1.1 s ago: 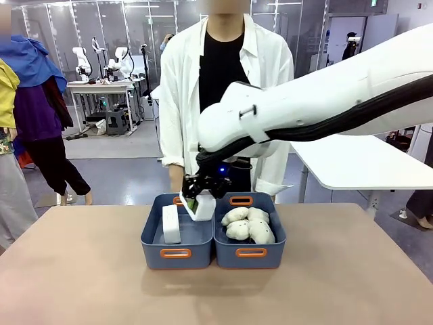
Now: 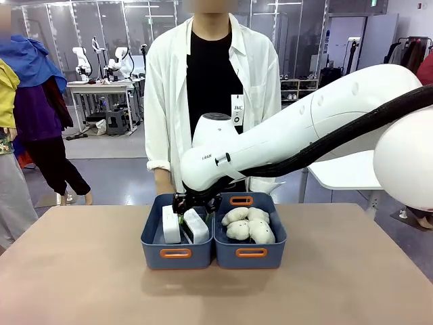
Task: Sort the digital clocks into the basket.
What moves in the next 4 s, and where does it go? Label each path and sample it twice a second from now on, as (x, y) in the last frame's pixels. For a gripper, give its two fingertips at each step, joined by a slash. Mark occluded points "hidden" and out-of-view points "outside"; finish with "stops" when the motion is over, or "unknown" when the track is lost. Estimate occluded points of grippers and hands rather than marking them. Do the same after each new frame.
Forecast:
robot's right gripper: (203, 220)/(181, 220) (204, 211)/(176, 212) (205, 211)/(177, 212) (204, 211)/(176, 212) (208, 198)/(179, 196) (245, 185)/(221, 163) (324, 199)/(323, 163) (395, 203)/(398, 165) (395, 202)/(397, 164)

